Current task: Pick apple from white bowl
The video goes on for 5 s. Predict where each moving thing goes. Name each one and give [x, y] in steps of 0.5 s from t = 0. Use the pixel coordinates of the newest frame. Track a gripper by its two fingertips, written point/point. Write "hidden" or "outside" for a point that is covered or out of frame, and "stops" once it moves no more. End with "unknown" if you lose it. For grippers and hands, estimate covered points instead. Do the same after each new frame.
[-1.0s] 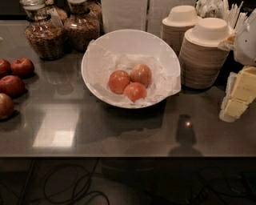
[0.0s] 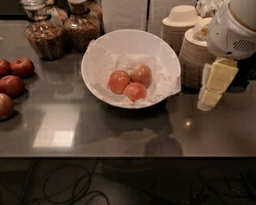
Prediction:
robot gripper: [204, 108]/[195, 36] [196, 104]/[185, 36] [191, 101]/[182, 35] [174, 88]/[170, 26] [159, 83]/[158, 24] [146, 84]/[147, 29] [138, 89]/[139, 38] [134, 89]/[135, 42] [130, 89]/[130, 46] [127, 90]/[127, 50] [125, 92]/[125, 52]

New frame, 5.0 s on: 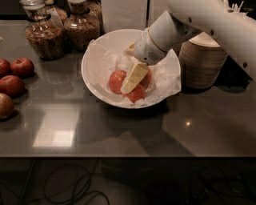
red apple: [120, 82] [120, 82] [120, 82] [120, 82] [120, 82] [120, 84] [120, 84] [120, 83] [119, 82] [124, 69] [129, 56]
red apple: [134, 94] [135, 93] [136, 93] [137, 93] stops
robot gripper: [125, 92]/[125, 52] [120, 95]/[119, 58] [119, 98]/[117, 63] [119, 99]/[116, 66] [119, 99]/[117, 65] [117, 97]/[117, 71] [117, 95]/[117, 71] [117, 93]/[117, 70] [118, 90]/[118, 68] [124, 78]/[121, 54] [129, 66]/[124, 40]

